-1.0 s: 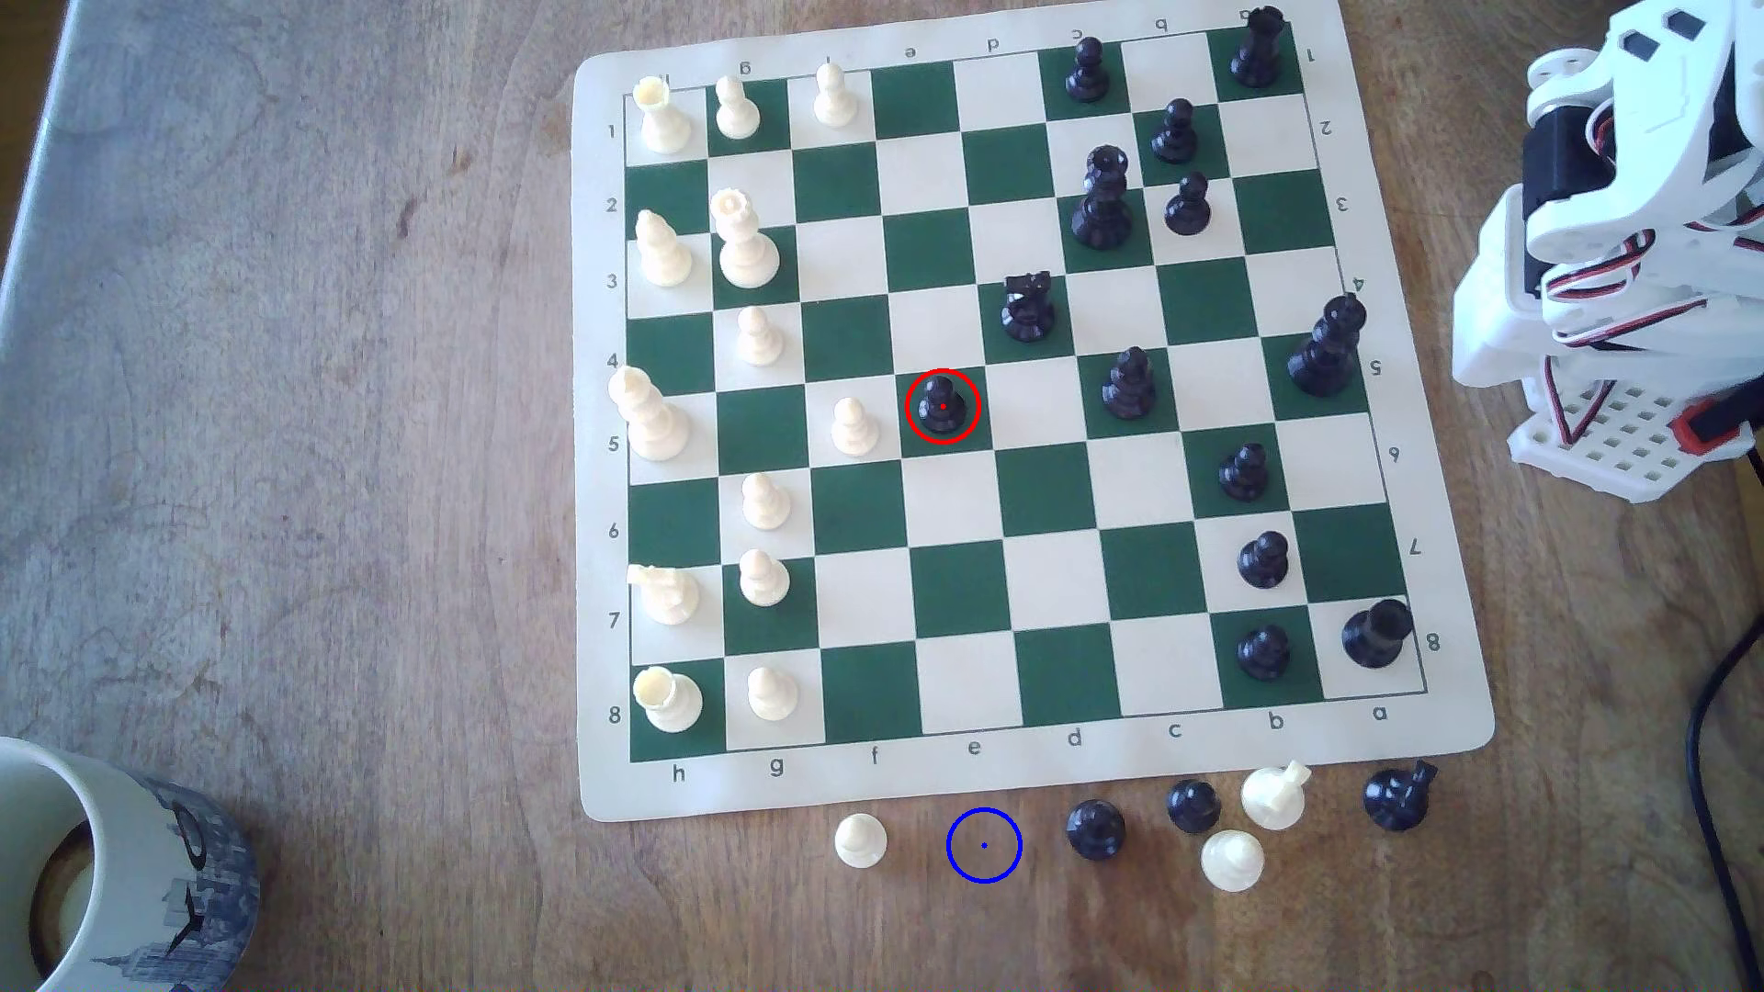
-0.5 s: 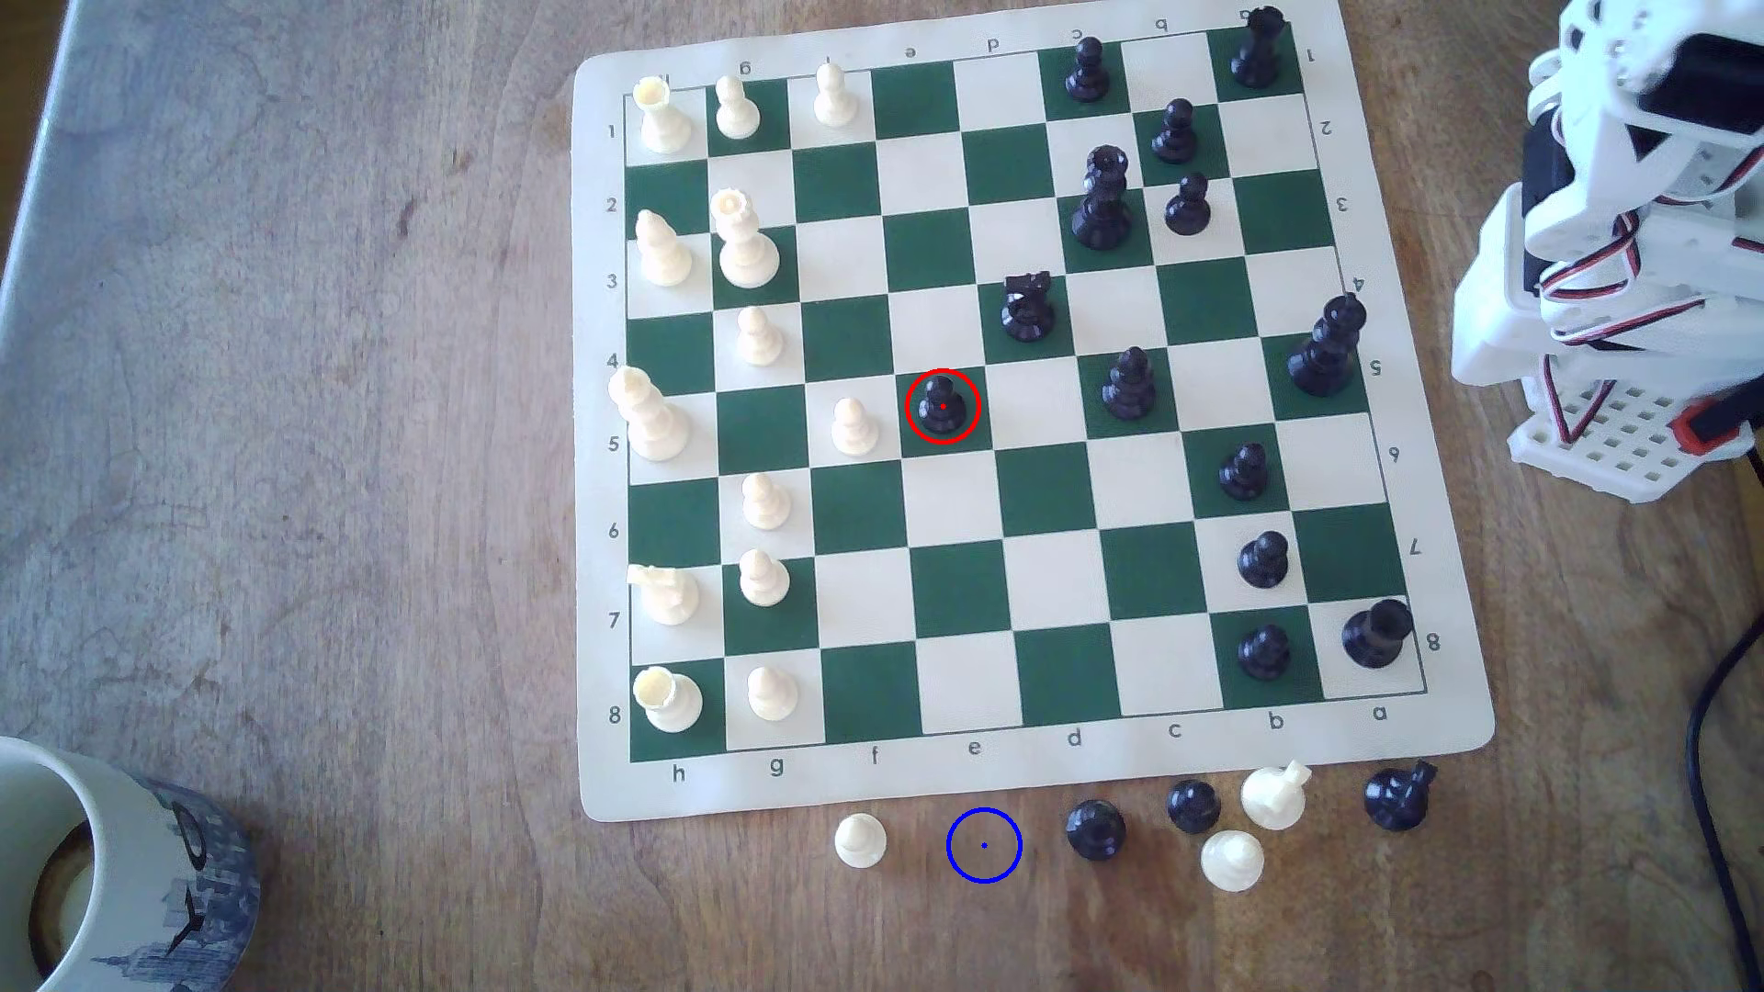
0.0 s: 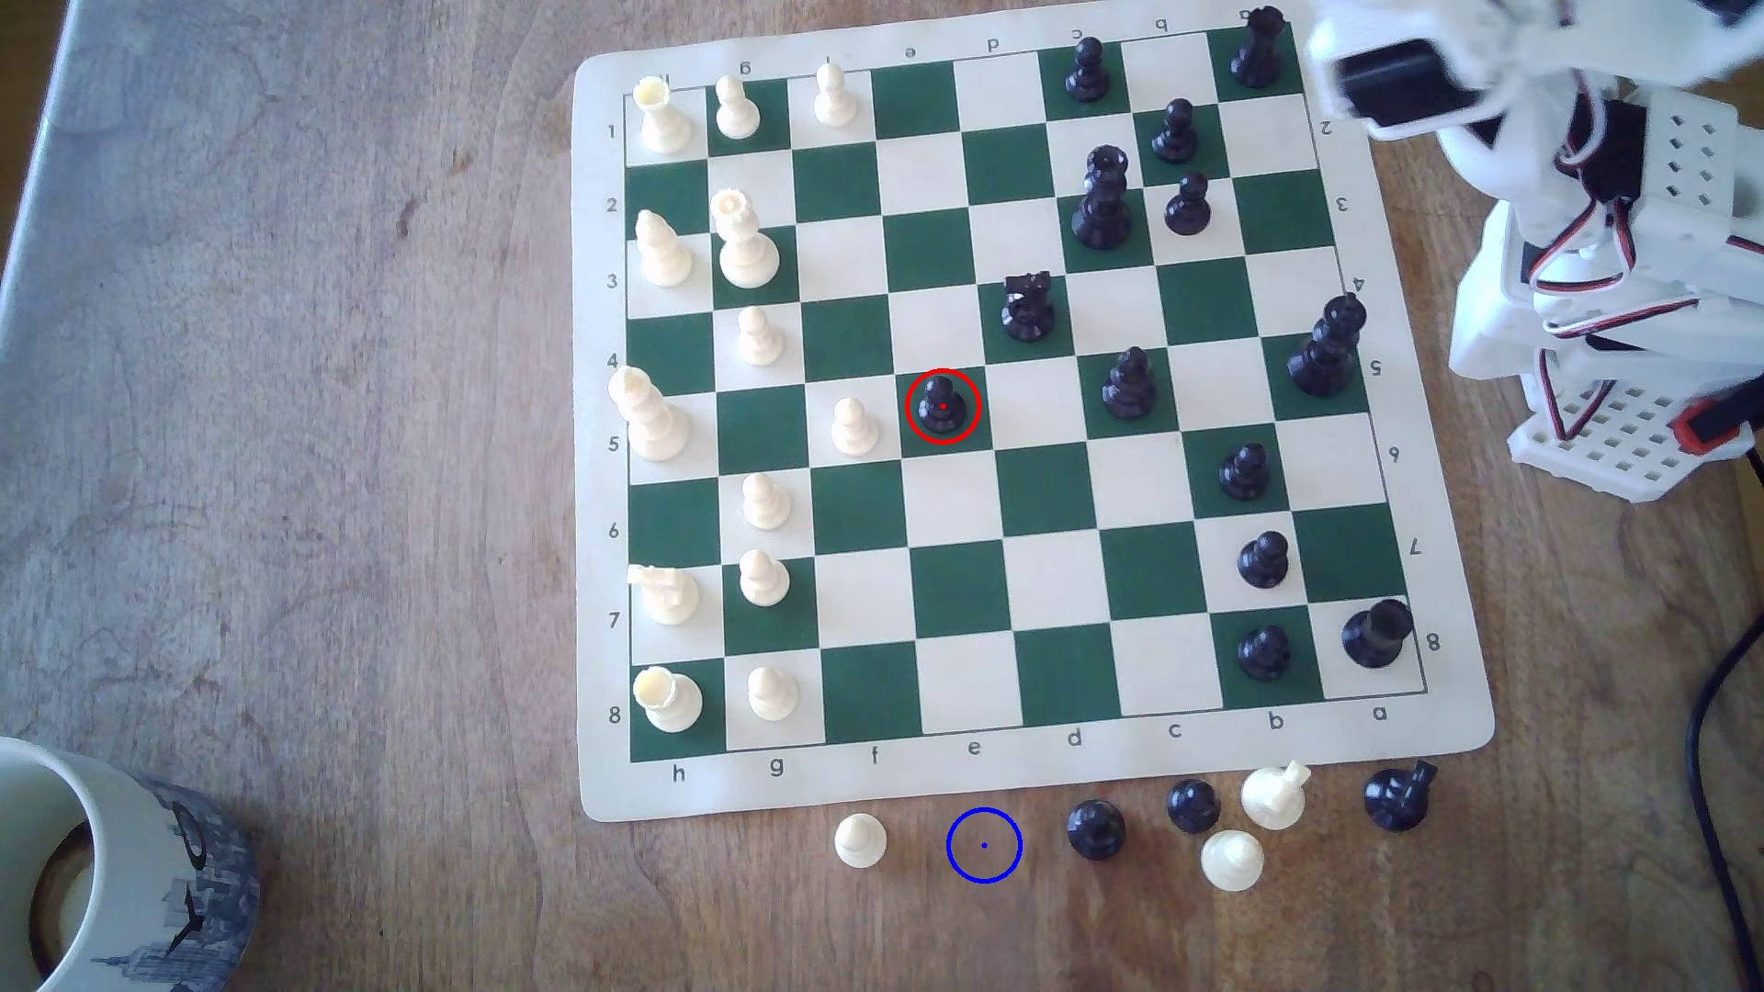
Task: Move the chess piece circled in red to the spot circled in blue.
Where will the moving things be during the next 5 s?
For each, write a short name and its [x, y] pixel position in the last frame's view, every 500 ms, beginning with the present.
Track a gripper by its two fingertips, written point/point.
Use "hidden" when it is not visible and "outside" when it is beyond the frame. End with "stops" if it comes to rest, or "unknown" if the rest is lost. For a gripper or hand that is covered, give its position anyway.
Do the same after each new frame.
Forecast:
gripper: outside [993, 64]/[994, 64] [960, 180]/[960, 162] [942, 305]/[945, 261] [920, 342]/[926, 284] [917, 393]/[920, 350] [917, 408]/[919, 371] [925, 418]/[926, 398] [923, 422]/[922, 404] [996, 716]/[985, 699] [1018, 867]/[1006, 853]

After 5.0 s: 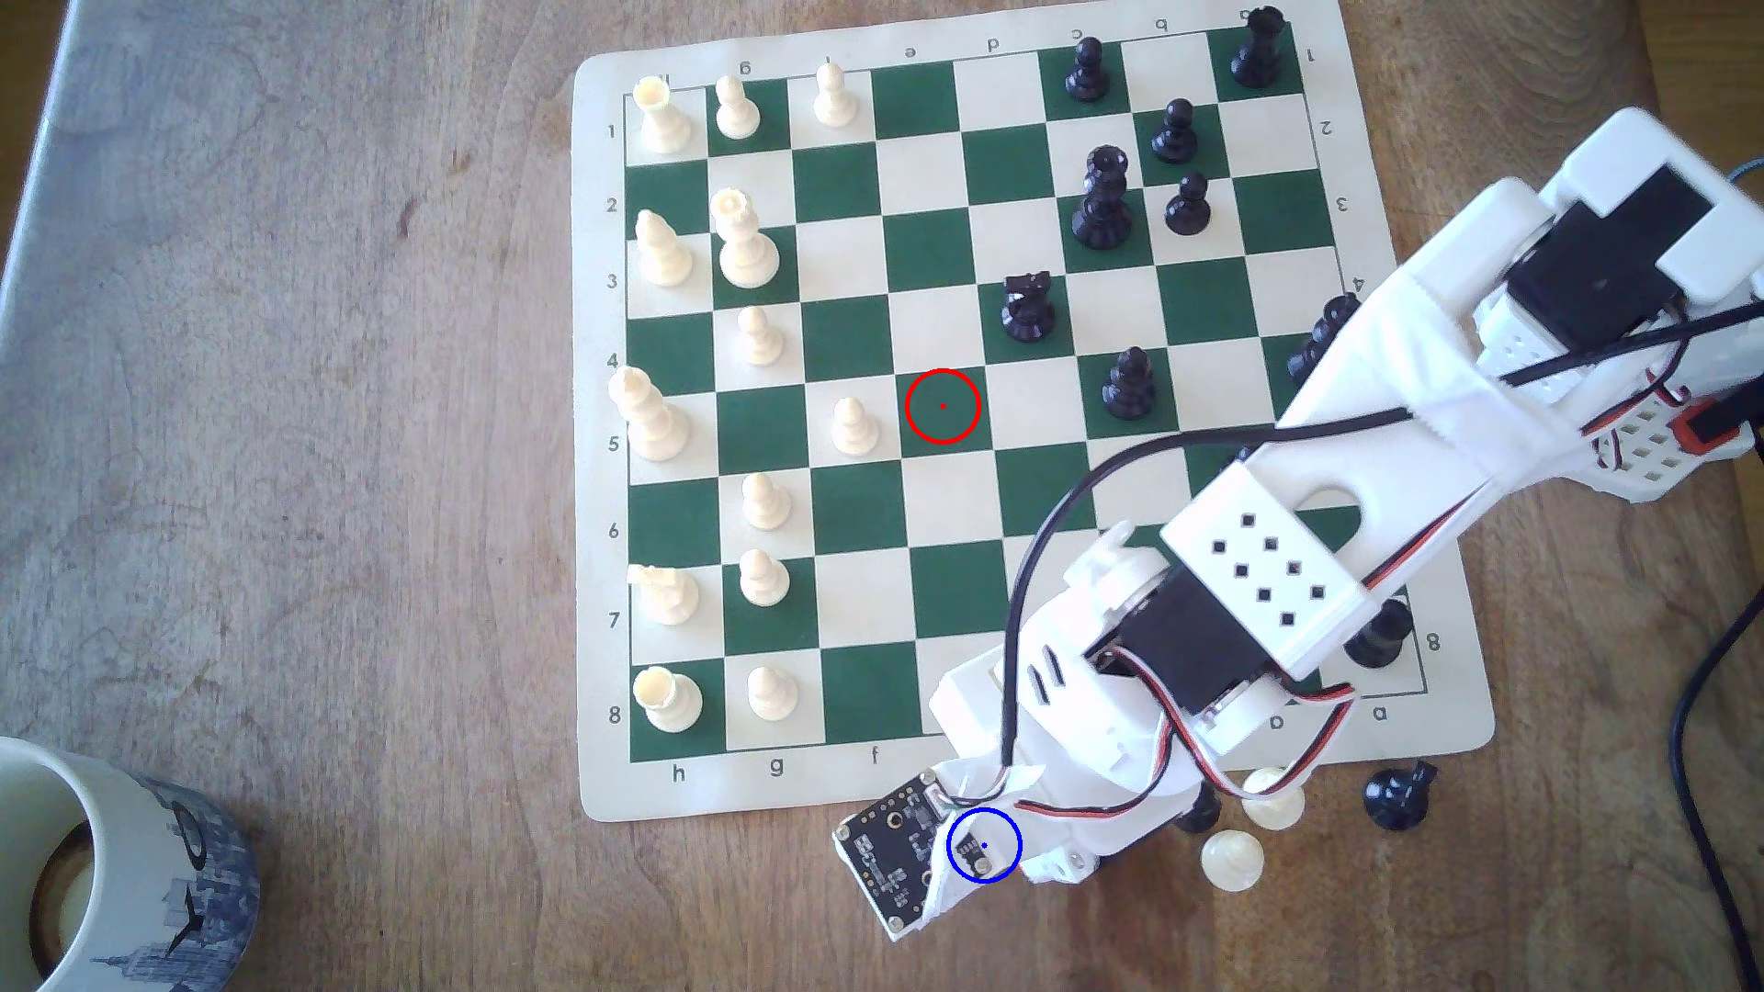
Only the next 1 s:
gripper: [1018, 867]/[1006, 853] [992, 857]/[976, 836] [908, 761]/[874, 700]

